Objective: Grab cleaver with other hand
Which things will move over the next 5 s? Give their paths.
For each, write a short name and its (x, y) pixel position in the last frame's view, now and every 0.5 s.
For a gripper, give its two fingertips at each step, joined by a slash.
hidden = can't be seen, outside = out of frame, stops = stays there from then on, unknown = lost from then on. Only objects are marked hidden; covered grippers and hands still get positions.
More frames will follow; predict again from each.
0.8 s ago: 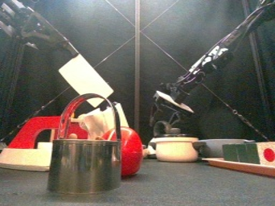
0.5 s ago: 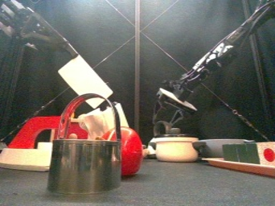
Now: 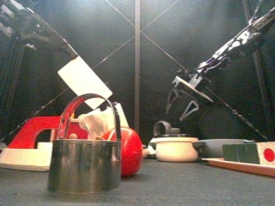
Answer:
cleaver with white blade: (80, 75) (98, 59) (120, 47) (125, 52) (140, 59) (168, 72) (192, 86) (192, 94) (198, 88) (201, 89) (205, 95)
left gripper: (67, 44)/(64, 48) (86, 30)/(83, 34) (109, 22)/(105, 26) (117, 26)/(114, 30) (132, 31)/(129, 35) (153, 45)/(150, 49) (171, 60)/(168, 65) (174, 70)/(172, 74) (179, 62)/(177, 67) (181, 62)/(178, 67) (184, 73)/(182, 77)
right gripper: (167, 113)/(181, 120) (175, 97)/(187, 108) (179, 96)/(190, 107) (180, 96)/(190, 107) (184, 90)/(193, 103) (198, 80)/(204, 93) (214, 73)/(215, 87) (225, 83)/(221, 100) (228, 91)/(228, 102) (227, 97)/(229, 100) (231, 101)/(233, 102)

